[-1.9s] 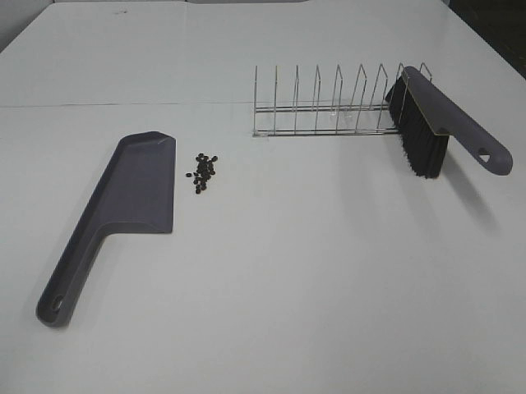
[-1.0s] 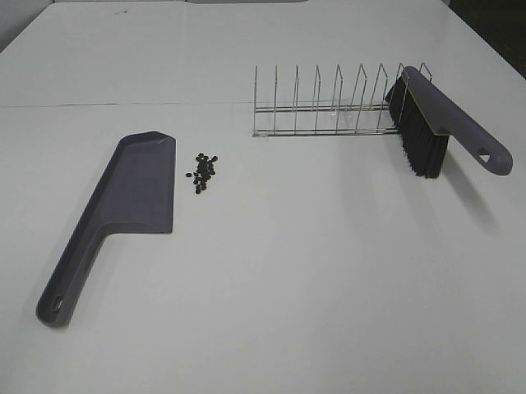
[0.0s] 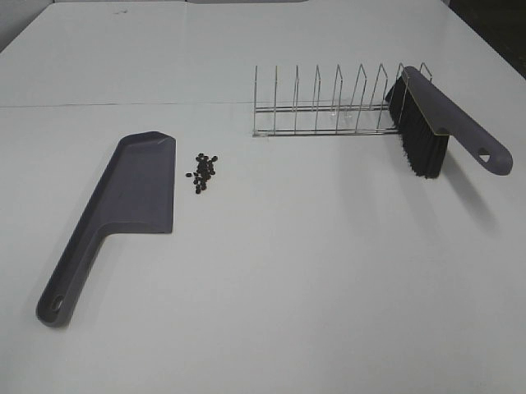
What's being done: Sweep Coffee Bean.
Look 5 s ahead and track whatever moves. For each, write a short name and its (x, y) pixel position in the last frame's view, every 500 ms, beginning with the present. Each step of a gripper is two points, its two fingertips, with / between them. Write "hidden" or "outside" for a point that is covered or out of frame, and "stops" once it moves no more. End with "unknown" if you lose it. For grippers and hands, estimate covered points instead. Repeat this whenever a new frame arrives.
left gripper: outside outside outside outside outside outside (1, 144)/(26, 138) (14, 217)/(84, 213) (38, 255)/(102, 253) (48, 257)/(97, 256) (59, 259)/(92, 260)

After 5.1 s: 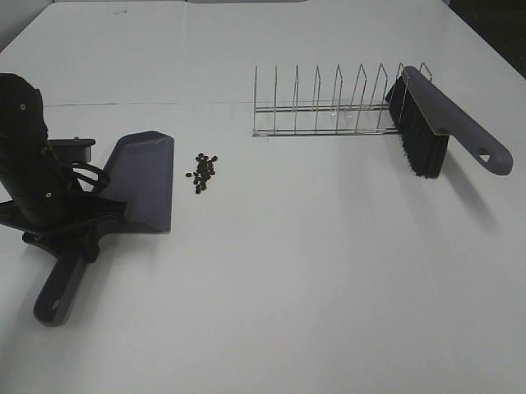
dark grey dustpan: (116, 209) (112, 197) (108, 184) (105, 176) (105, 176) (105, 176) (105, 175) (106, 175) (106, 175) (105, 174) (115, 193)
grey brush with black bristles: (440, 126) (440, 126) (440, 126) (440, 126) (440, 126) (440, 126) (442, 119) (449, 100) (461, 78) (487, 48) (469, 93)
left gripper: (62, 259)/(91, 261) (57, 248)/(87, 250) (52, 237)/(82, 239) (48, 230)/(79, 231) (48, 230)/(79, 231) (48, 230)/(79, 231) (49, 230)/(79, 231) (49, 229)/(79, 231) (49, 229)/(79, 230) (47, 228)/(77, 229) (58, 243)/(88, 246)
right gripper: outside outside outside outside (465, 52)/(517, 45) (433, 67)/(490, 61) (419, 83)/(466, 77) (423, 82)/(458, 75) (434, 73)/(461, 65) (464, 40)/(493, 32) (442, 84)/(472, 76)

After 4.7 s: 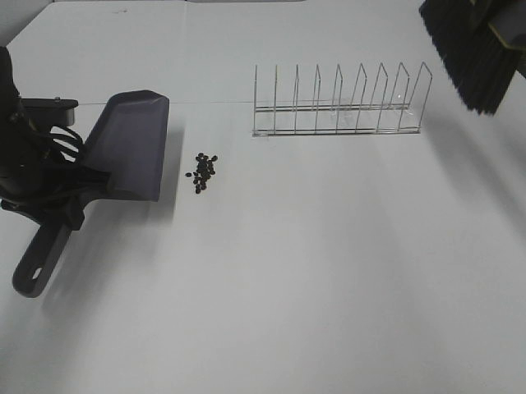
dark grey dustpan: (104, 174) (120, 202) (128, 209) stops
grey brush with black bristles: (496, 38) (455, 120) (385, 177) (292, 201) (232, 187) (235, 146) (326, 54) (463, 87) (463, 101) (454, 114) (445, 127)
dark coffee beans: (203, 172) (203, 172) (203, 172) (192, 174) (169, 182) (146, 192) stops
left gripper: (46, 227)/(76, 229) (63, 251)/(93, 254) (72, 256)/(102, 259) stops
right gripper: (474, 29)/(504, 21) (425, 112)/(456, 104) (351, 168)/(377, 159) (258, 193)/(283, 183) (198, 179)/(224, 169) (201, 134)/(229, 125) (285, 34)/(316, 25) (434, 85)/(466, 75) (436, 97)/(466, 89) (427, 106)/(455, 99) (418, 116)/(444, 110)

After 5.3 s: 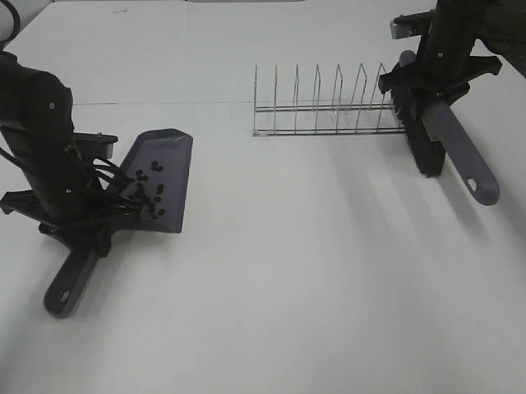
dark grey dustpan: (130, 207) (130, 207) (130, 207) (144, 207) (157, 206) stops
grey brush with black bristles: (440, 130) (431, 145) stops
dark coffee beans: (146, 192) (146, 192) (146, 192) (159, 192) (172, 191) stops
left gripper: (75, 253)/(104, 256) (75, 253)/(104, 256) (75, 253)/(104, 256) (91, 254)/(121, 256) (106, 255)/(137, 257) (94, 244)/(147, 248) (54, 213)/(113, 219) outside outside outside outside
right gripper: (413, 120)/(440, 114) (404, 101)/(463, 96) (401, 84)/(460, 78) (412, 86)/(479, 83) (424, 89)/(499, 88) (453, 124)/(524, 125) (498, 182)/(524, 184) outside outside outside outside

